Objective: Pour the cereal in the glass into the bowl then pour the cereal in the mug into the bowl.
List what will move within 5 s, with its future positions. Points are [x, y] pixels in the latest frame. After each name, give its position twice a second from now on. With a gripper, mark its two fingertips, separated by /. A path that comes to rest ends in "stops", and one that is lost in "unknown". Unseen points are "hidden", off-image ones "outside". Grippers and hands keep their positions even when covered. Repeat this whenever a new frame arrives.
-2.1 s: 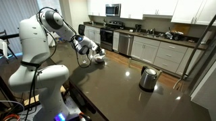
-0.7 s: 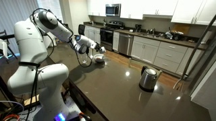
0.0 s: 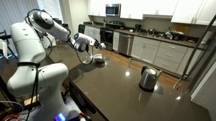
white mug: [102, 46] [102, 49] [102, 51] [103, 51] [105, 50] [107, 50] [107, 51] [109, 54] [112, 54] [114, 55] [114, 57]
gripper: [101, 46]/[101, 45] [101, 48]/[100, 47] [100, 51]/[100, 50] [102, 50]/[101, 49] [104, 49]/[104, 48] [106, 50]/[106, 49] [106, 52]/[107, 51] [108, 55]/[109, 54] [111, 54]/[112, 53] [113, 56]/[114, 55] [113, 56]/[114, 55]

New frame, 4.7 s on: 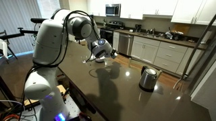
white mug: [114, 55] [114, 58] [115, 60] [116, 62] [115, 64] stops
gripper: [113, 56]/[114, 55] [113, 58]/[114, 57] [114, 60]/[115, 59] [115, 62]/[116, 61] [114, 63]/[115, 63] [113, 63]/[115, 63] [114, 64]/[115, 64] [114, 65]/[115, 65] [114, 67]/[116, 67] [115, 69]/[119, 69] [116, 66]/[123, 63]

